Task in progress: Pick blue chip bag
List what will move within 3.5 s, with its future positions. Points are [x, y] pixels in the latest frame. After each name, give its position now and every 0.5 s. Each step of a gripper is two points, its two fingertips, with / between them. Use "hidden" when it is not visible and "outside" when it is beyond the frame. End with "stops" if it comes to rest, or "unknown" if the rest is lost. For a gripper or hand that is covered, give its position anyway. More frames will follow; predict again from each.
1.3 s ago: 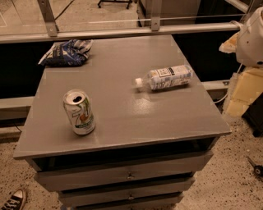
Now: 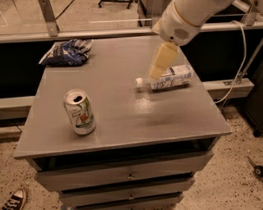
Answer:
robot gripper with yellow fingers: [153, 81]/[149, 74] [140, 75]/[136, 69] [127, 69]/[123, 64] [106, 63]/[103, 57] [85, 57]/[83, 50] [74, 59]/[73, 52] [68, 61]/[67, 53] [70, 59]/[70, 54]

